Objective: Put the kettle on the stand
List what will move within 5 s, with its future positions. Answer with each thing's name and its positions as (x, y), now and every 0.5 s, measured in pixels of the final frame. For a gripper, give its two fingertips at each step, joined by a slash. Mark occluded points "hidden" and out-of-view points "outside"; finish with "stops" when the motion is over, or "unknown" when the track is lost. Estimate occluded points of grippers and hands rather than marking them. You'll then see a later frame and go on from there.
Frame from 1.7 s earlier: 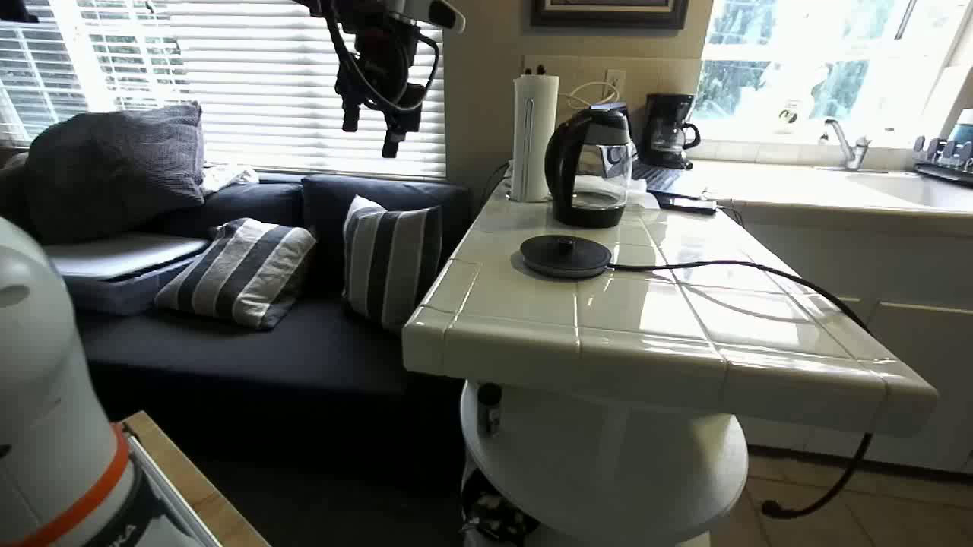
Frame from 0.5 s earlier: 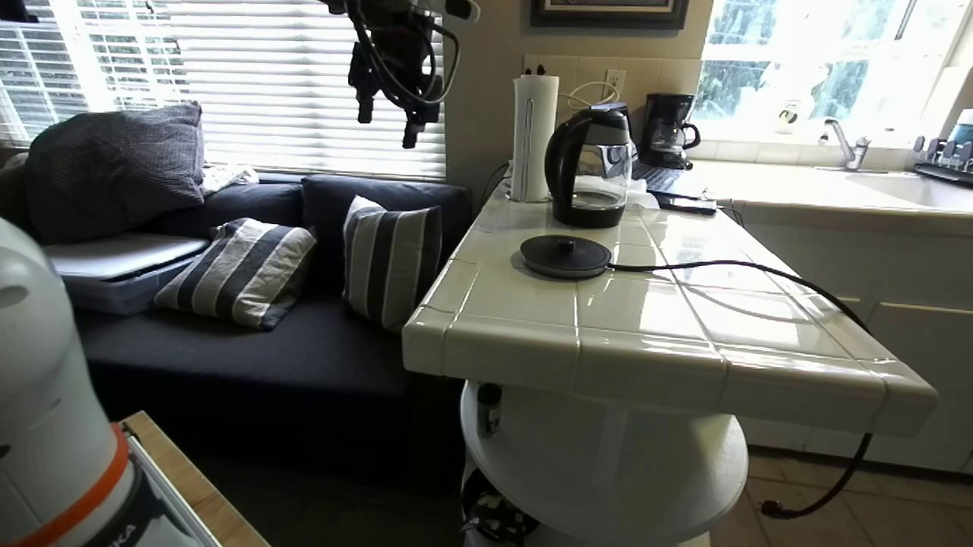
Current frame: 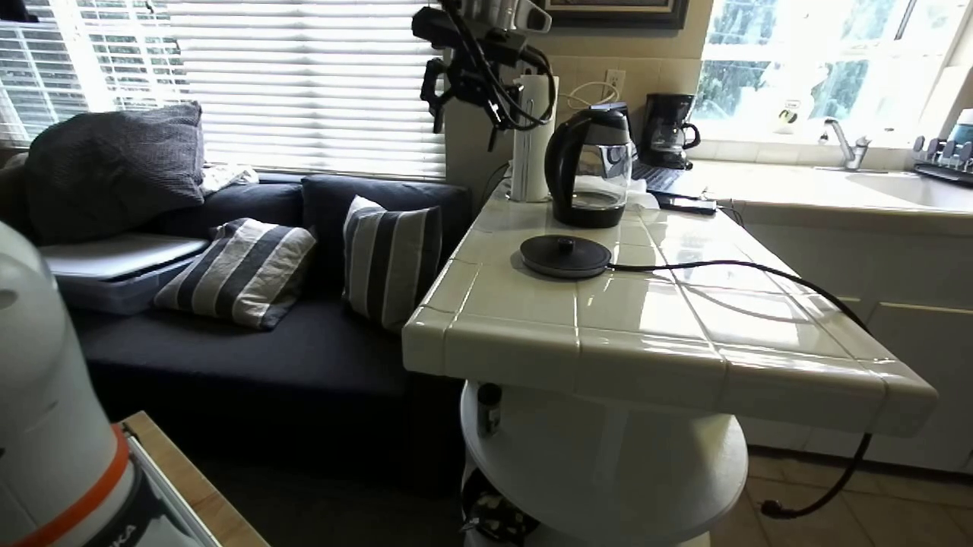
gripper: (493, 150)/(443, 133) (547, 150)/(499, 137) (550, 148)/(503, 134) (570, 145)/(525, 130) (576, 154)/(534, 138) (575, 161)/(536, 144) (572, 161)/(537, 140) (564, 154)/(532, 130) (563, 149)/(533, 121) (558, 149)/(536, 120) (552, 147)/(542, 131)

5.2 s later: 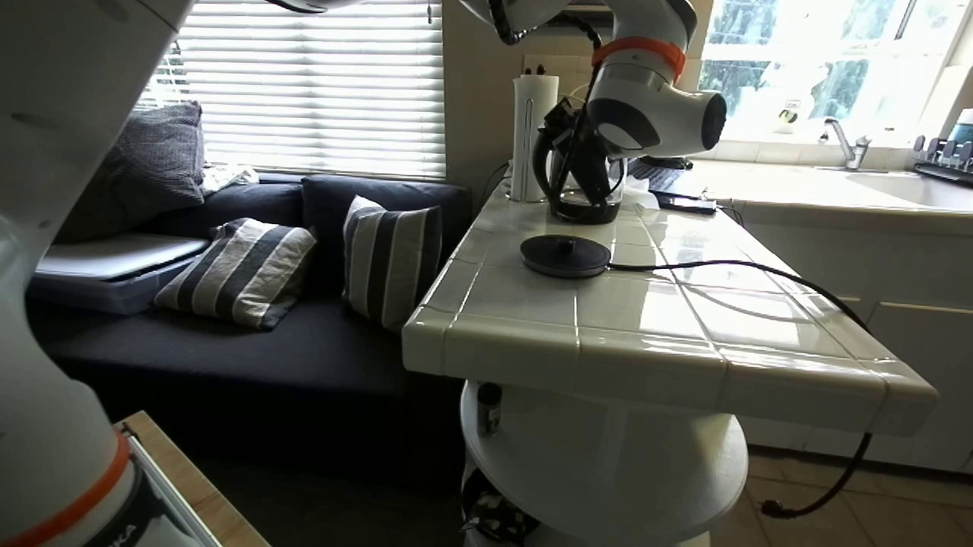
glass kettle with black handle: (581, 163) (576, 162) (581, 153) (583, 152) (586, 130) (589, 131) (602, 155) (597, 154) (590, 166) (585, 175) (585, 176)
gripper: (553, 147)/(542, 131) (551, 142)/(541, 125) (560, 126)/(550, 108) (565, 127)/(554, 110) (560, 100)/(547, 83) (552, 90)/(536, 72) (559, 111)/(539, 91) (545, 109)/(525, 90) (542, 119)/(523, 100) (538, 129)/(519, 110) (537, 132)/(518, 113)

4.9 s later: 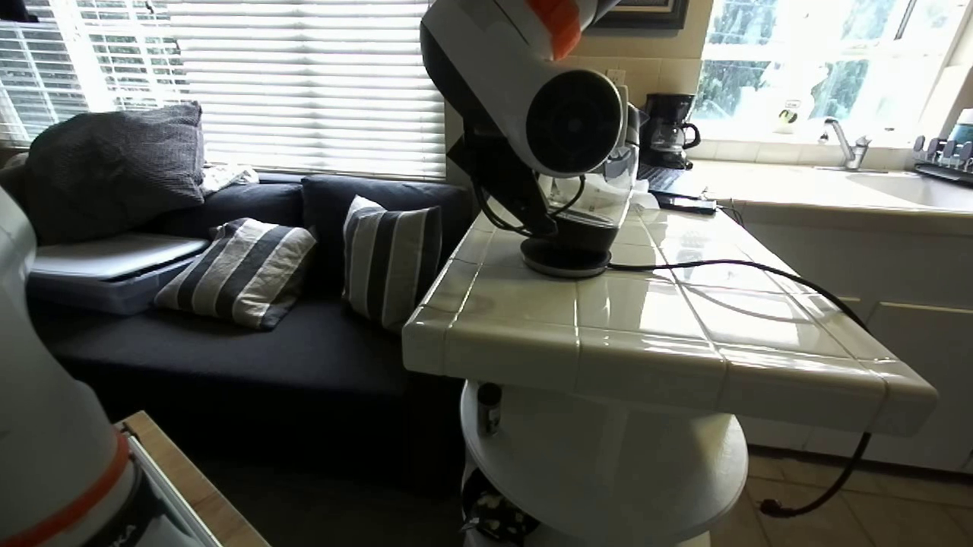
glass kettle with black handle: (584, 175) (588, 179) (582, 177) (566, 173) stops
gripper: (537, 131)/(518, 112) (540, 135)/(521, 116) (536, 137)/(516, 119) (522, 148)/(503, 130) (530, 136)/(510, 118) (536, 124)/(516, 105) (559, 137)/(516, 97) (550, 133)/(511, 90) (537, 138)/(496, 98) (519, 155)/(477, 119) (516, 163)/(473, 130)

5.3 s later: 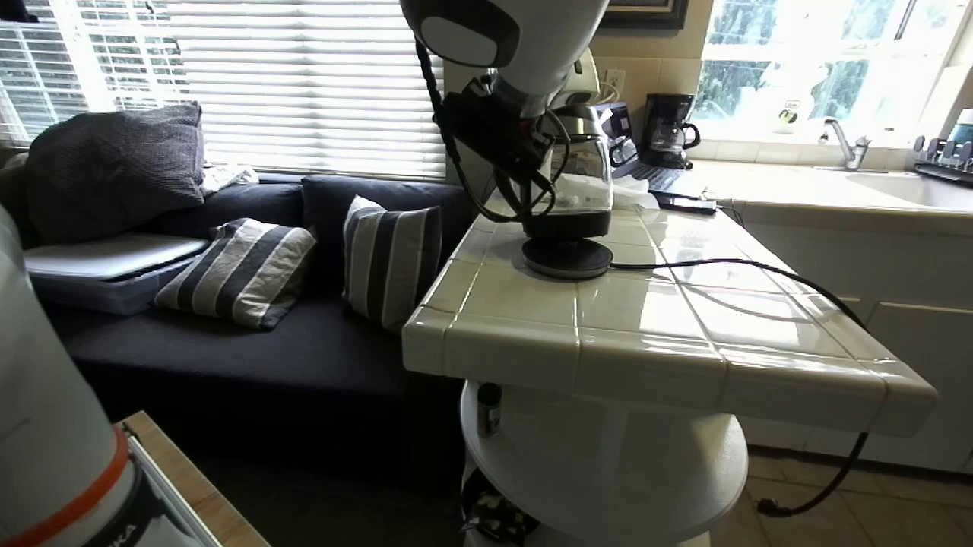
glass kettle with black handle: (562, 172) (562, 172) (564, 172) (566, 173) (569, 173) (552, 168) (536, 163) (539, 151) (574, 136) (614, 139) (637, 145)
gripper: (518, 166)/(475, 134) (517, 166)/(474, 136) (515, 172)/(472, 143) (509, 169)/(484, 153) (514, 158)/(498, 148) (510, 136)/(510, 136) (512, 120)/(512, 120) (514, 100)/(514, 100) (548, 83)/(548, 83) (587, 89)/(587, 89) (597, 96)/(597, 96)

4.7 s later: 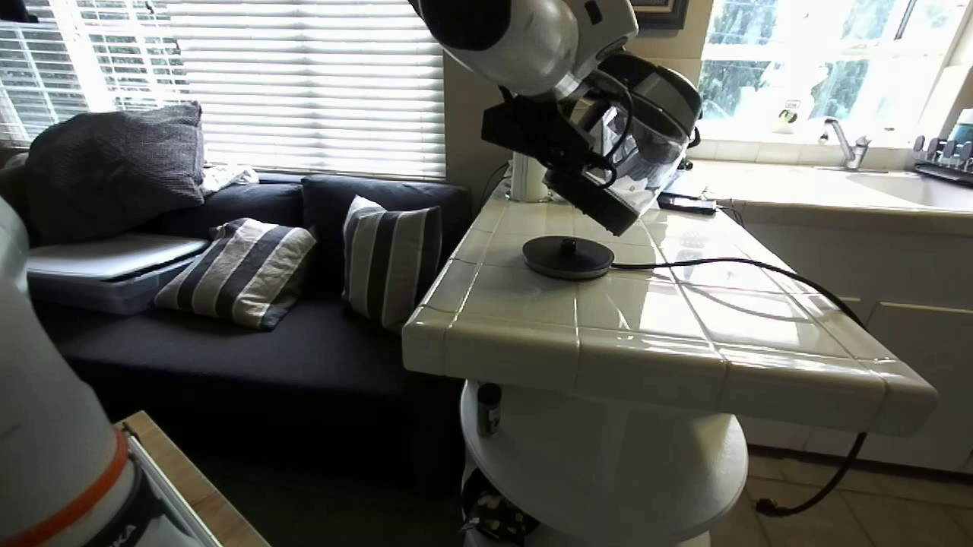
glass kettle with black handle: (626, 144) (647, 145) (668, 146) (652, 144) (645, 155) (662, 164) (645, 164) (625, 163) (605, 163) (598, 163) (590, 163)
gripper: (592, 93)/(592, 93) (612, 98)/(612, 98) (628, 100)/(628, 100) (611, 102)/(611, 102) (608, 113)/(608, 113) (622, 123)/(622, 123) (601, 110)/(601, 110) (573, 114)/(573, 114) (568, 126)/(568, 126) (561, 119)/(561, 119) (555, 126)/(555, 126)

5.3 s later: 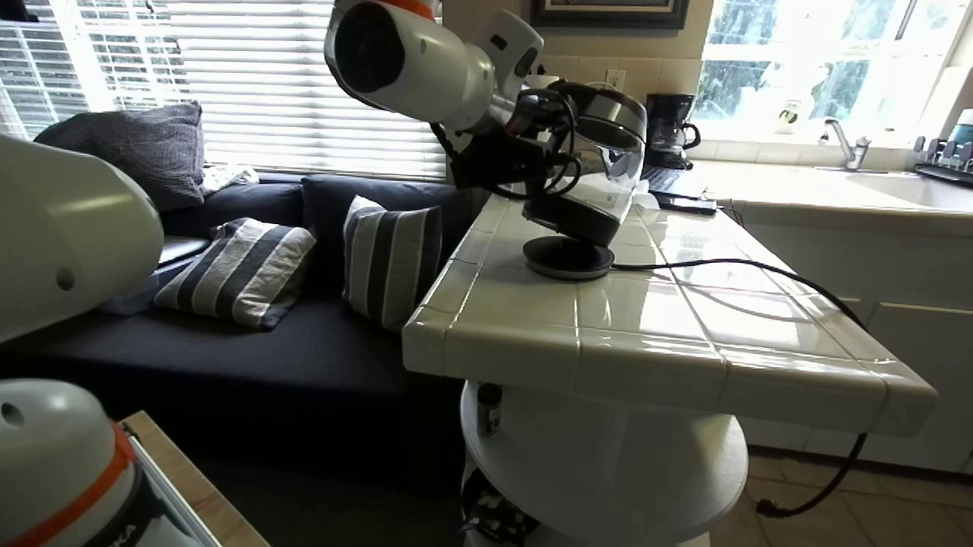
glass kettle with black handle: (585, 163) (577, 168) (569, 173) (559, 174) (553, 175) (569, 177) (577, 181) (579, 183) stops
gripper: (553, 129)/(553, 129) (552, 155)/(552, 155) (549, 175)/(549, 175) (567, 177)/(567, 177) (591, 168)/(591, 168) (609, 169)/(609, 169) (615, 172)/(615, 172) (614, 182)/(614, 182) (614, 184)/(614, 184) (609, 188)/(609, 188) (608, 192)/(608, 192)

